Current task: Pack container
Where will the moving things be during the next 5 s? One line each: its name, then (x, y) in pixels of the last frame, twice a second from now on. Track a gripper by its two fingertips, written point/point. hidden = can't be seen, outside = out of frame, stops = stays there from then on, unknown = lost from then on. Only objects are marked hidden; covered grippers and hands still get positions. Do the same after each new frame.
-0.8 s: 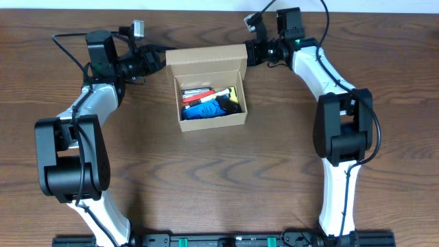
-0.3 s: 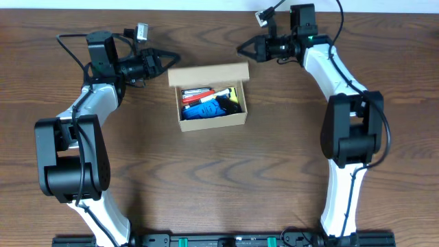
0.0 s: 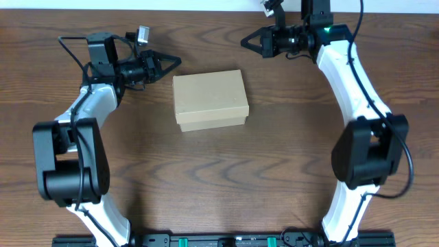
left gripper: (181, 60)/(181, 62) (176, 89)/(176, 91) (181, 104)/(181, 106) (181, 113)/(181, 116) (174, 112)/(174, 115) (173, 135)/(170, 147) (172, 158)/(167, 180) (165, 156)/(145, 168) (158, 153)/(122, 156) (157, 152)/(118, 153) (157, 152)/(118, 153)
right gripper: (241, 44)/(241, 42) (231, 82)/(230, 80) (234, 100)/(233, 98) (243, 107)/(242, 104) (265, 93)/(264, 90) (271, 121)/(286, 110) (278, 149)/(307, 131) stops

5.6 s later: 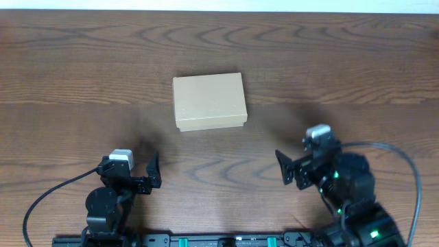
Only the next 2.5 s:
right gripper: (276, 150)/(309, 134) (271, 161)/(305, 150) (273, 158)/(307, 145) stops

